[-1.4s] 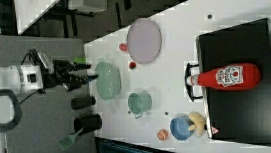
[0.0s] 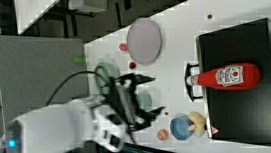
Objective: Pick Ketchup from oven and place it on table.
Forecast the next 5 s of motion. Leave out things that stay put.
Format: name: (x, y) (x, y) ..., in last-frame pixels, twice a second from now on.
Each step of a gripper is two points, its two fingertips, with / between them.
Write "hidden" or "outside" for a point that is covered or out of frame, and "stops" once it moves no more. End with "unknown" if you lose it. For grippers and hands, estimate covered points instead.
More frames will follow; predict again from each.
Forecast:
red plush ketchup bottle: (227, 77) (227, 77) (230, 79) (235, 81) (234, 79) (232, 77) (183, 72) (128, 66) (116, 71) (128, 81) (154, 85)
black two-finger gripper: (155, 79)/(165, 107) (196, 72)/(204, 104) (221, 68)/(226, 100) (228, 66)/(232, 96) (228, 64)/(230, 92) (227, 61)/(228, 88) (177, 59)/(183, 83) (121, 58)/(131, 78) (110, 65)/(121, 80) (124, 78)/(133, 88) (150, 81)/(159, 92)

